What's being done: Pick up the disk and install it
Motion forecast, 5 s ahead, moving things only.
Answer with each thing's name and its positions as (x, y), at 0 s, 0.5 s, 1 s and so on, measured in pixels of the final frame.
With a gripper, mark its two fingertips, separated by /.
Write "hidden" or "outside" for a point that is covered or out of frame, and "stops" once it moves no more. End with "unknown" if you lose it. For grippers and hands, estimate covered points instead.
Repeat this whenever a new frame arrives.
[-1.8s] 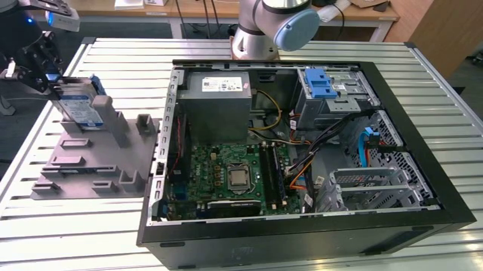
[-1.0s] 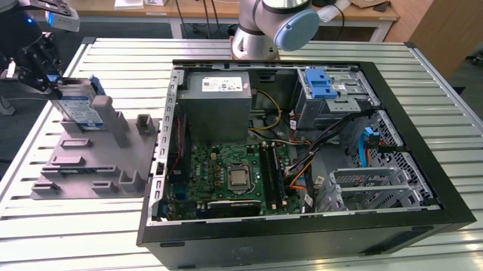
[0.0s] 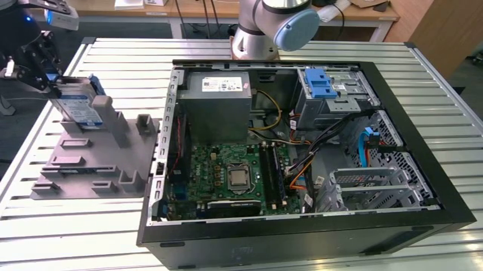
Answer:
hard disk in blue caddy: (80, 104) (78, 101) (76, 97) (73, 92) (70, 87) (67, 81) (62, 72) (58, 64) (53, 56) (48, 47) (43, 38)
black robot gripper: (54, 96)/(57, 90) (52, 94)/(55, 88) (49, 90)/(52, 84) (44, 85)/(47, 79) (39, 79)/(43, 72) (34, 72)/(38, 66) (27, 62)/(31, 57) (20, 53)/(24, 48) (13, 43)/(17, 38) outside outside

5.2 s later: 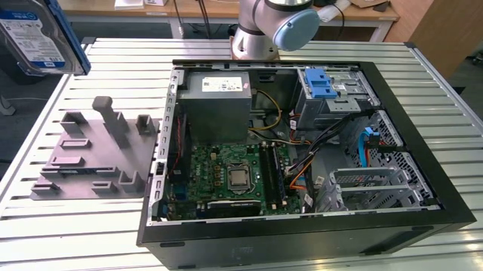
hard disk in blue caddy: (41, 35) (35, 26) (31, 19) (29, 17) (29, 17) (34, 17) (38, 17) (43, 17) (51, 17) (62, 17) (73, 17)

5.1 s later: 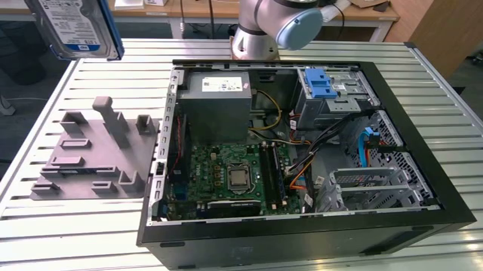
hard disk in blue caddy: (75, 17) (87, 17) (99, 18) (99, 20) (100, 21) (103, 22) (110, 23) (117, 25) (127, 26) (137, 26) (141, 26)
black robot gripper: outside outside outside outside outside outside outside (78, 2)/(82, 0) (88, 3)/(91, 0) (100, 5)/(103, 1) (105, 4)/(108, 0)

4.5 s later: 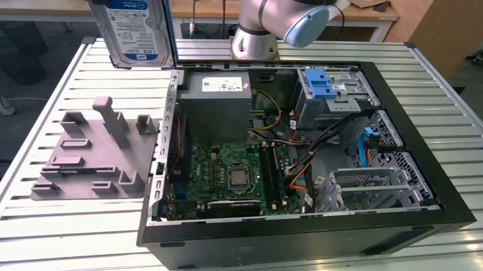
hard disk in blue caddy: (137, 26) (141, 26) (146, 26) (148, 26) (150, 25) (159, 25) (170, 26) (181, 26) (191, 27) (203, 27) (213, 28)
black robot gripper: (100, 5)/(103, 1) (105, 4)/(108, 0) (111, 4)/(114, 0) (113, 3)/(116, 0) (116, 3)/(119, 0) (127, 4)/(130, 0) (140, 4)/(142, 1) (153, 5)/(155, 1) (165, 5)/(167, 1) (178, 6)/(180, 2) (190, 7)/(192, 2)

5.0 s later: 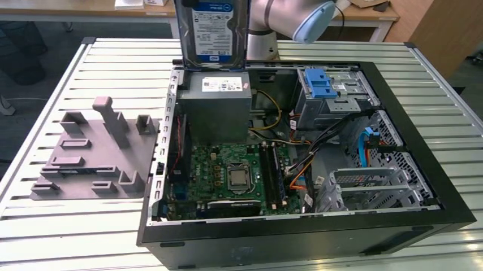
hard disk in blue caddy: (213, 28) (221, 31) (227, 35) (230, 40) (233, 45) (235, 49) (238, 54) (246, 57) (255, 60) (263, 63) (269, 64)
black robot gripper: (190, 7)/(192, 2) (199, 10)/(200, 6) (205, 14)/(206, 10) (208, 19)/(208, 14) (210, 25)/(211, 19) (212, 30)/(213, 24) (214, 35)/(215, 29) (224, 39)/(224, 33) (233, 42)/(233, 36) (242, 46)/(242, 40) (248, 47)/(248, 41)

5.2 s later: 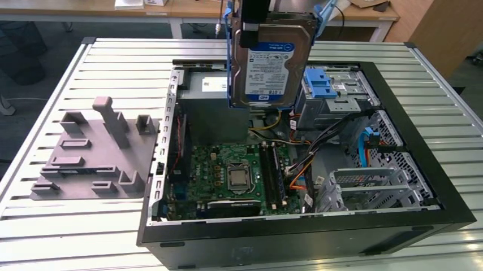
hard disk in blue caddy: (269, 64) (270, 64) (270, 64) (271, 66) (272, 71) (274, 80) (276, 88) (279, 97) (286, 101) (300, 102) (303, 110)
black robot gripper: (249, 47)/(249, 41) (250, 47)/(250, 41) (250, 47)/(250, 41) (250, 50)/(250, 44) (251, 55)/(251, 49) (252, 64)/(252, 57) (254, 73)/(254, 66) (256, 83)/(256, 75) (264, 88)/(263, 80) (278, 90)/(277, 82) (281, 99)/(280, 91)

